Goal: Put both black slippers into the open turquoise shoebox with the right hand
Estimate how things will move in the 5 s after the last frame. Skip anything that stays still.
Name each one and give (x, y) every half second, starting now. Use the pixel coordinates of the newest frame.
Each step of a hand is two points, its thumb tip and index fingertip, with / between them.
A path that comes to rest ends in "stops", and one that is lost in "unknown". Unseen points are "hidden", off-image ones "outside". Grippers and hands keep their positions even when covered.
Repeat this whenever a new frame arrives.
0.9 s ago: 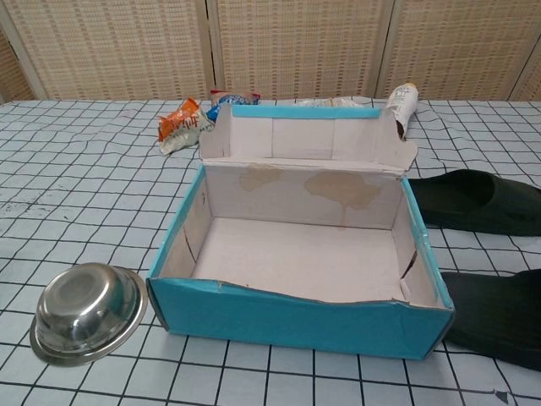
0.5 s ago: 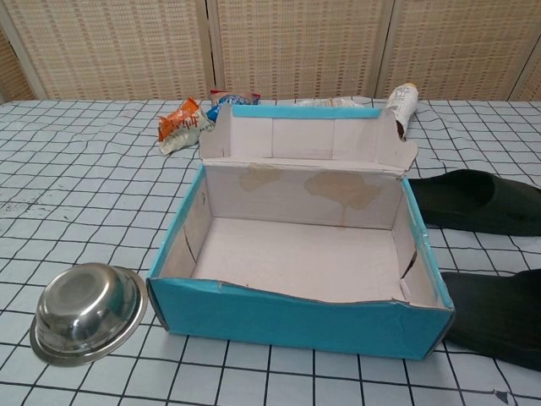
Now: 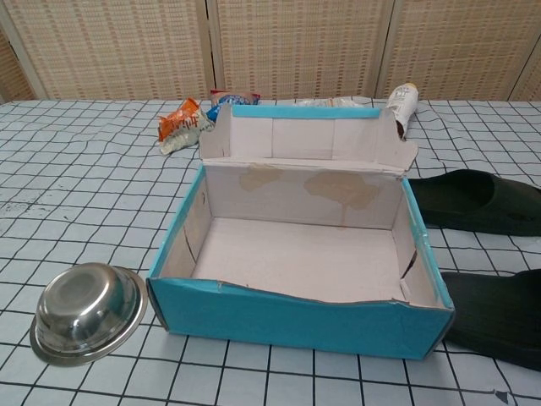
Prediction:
black slipper: (520, 317) (520, 317) (518, 312) (521, 286) (519, 206) (440, 172) (304, 236) (296, 252) (304, 279) (306, 268) (306, 268)
right robot hand: outside outside outside outside outside (539, 222)/(490, 114) (369, 265)/(332, 189) (348, 282)/(317, 211) (365, 311)/(327, 252) (416, 253)/(352, 129) (539, 218)/(505, 105)

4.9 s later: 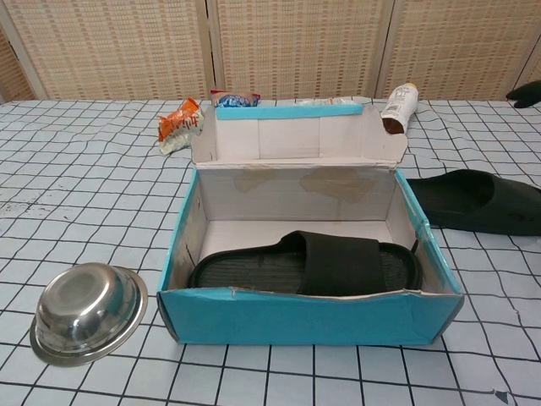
black slipper: (306, 268) (306, 268) (306, 268) (306, 268) (306, 268) (306, 268) (307, 272) (309, 277) (310, 276) (307, 275) (323, 281)
black slipper: (486, 203) (486, 203) (484, 203) (491, 191) (507, 141) (432, 129) (346, 173) (310, 215) (309, 222) (304, 221) (314, 213)
open turquoise shoebox: (306, 235) (306, 235) (306, 235) (306, 235) (306, 235) (306, 235) (307, 236) (309, 237) (311, 235) (309, 233) (322, 236)
right robot hand: (539, 216)/(506, 96) (539, 230)/(501, 138) (534, 227)/(486, 171) (538, 213)/(508, 166) outside (463, 172)/(395, 107) (415, 204)/(362, 139) (355, 247)/(322, 183) (352, 256)/(322, 195) (348, 255)/(321, 198) (366, 240)/(332, 165)

